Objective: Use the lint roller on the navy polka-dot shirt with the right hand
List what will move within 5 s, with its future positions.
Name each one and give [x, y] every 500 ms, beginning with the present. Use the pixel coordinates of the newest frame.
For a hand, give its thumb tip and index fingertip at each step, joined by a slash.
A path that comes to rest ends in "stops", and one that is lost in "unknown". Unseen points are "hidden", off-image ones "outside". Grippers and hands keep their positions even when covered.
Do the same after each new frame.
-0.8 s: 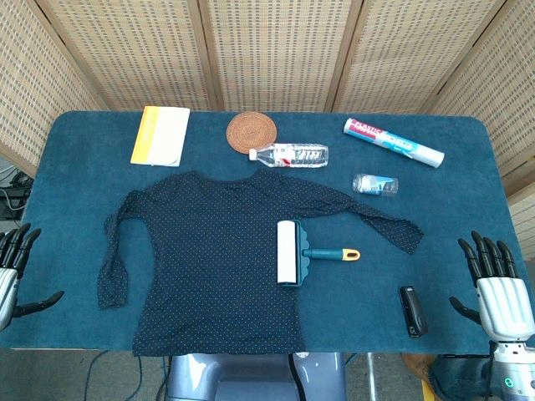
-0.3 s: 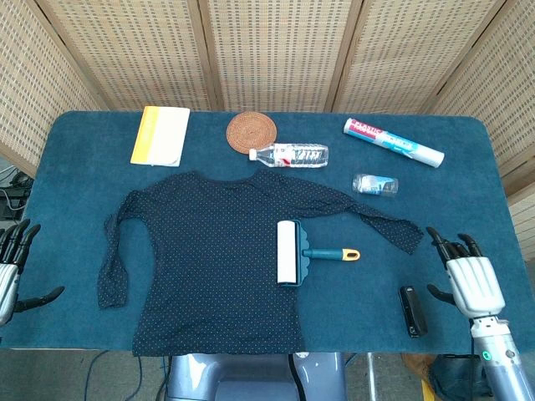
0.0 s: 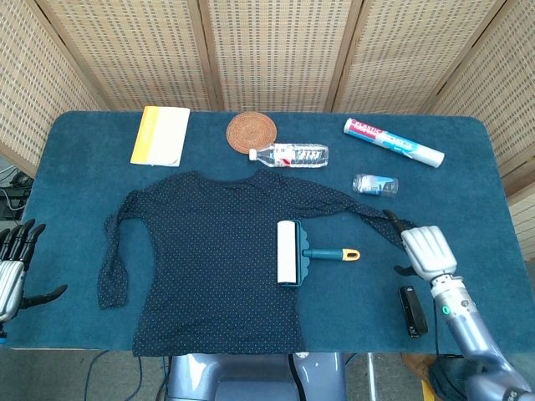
teal lint roller with white roll: [304, 253] [304, 253] [304, 253] [304, 253] [299, 251] [283, 243] [278, 235] [255, 260] [236, 282] [229, 292] [263, 268]
left robot hand: [67, 286]/[45, 225] [66, 285]/[44, 224] [68, 285]/[47, 224] [69, 285]/[47, 223] [68, 284]/[46, 223] [69, 283]/[48, 222] [71, 283]/[53, 223] [72, 283]/[53, 224] [73, 284]/[55, 224] stops
right robot hand: [395, 267]/[385, 211] [329, 266]/[323, 234] [328, 263]/[323, 239] [326, 260]/[322, 243] [321, 255]/[316, 241] [301, 241]/[296, 230] [284, 231]/[280, 219] [261, 256]/[257, 244] [242, 276]/[238, 264] [236, 284]/[232, 273] [269, 263]/[265, 251]

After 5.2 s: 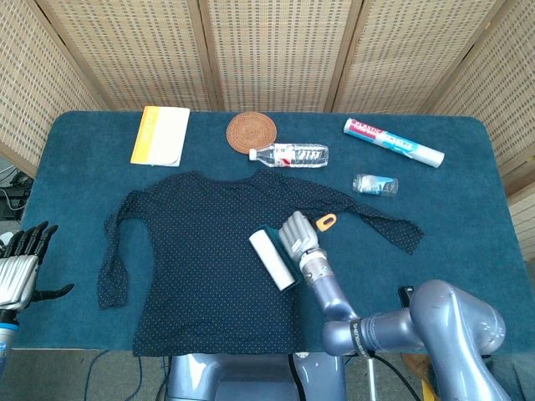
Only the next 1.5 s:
teal lint roller with white roll: [286, 251] [301, 242] stops
right robot hand: [291, 248]/[287, 236] [307, 238]/[303, 226] [328, 243]/[313, 198] [376, 256]/[362, 202]

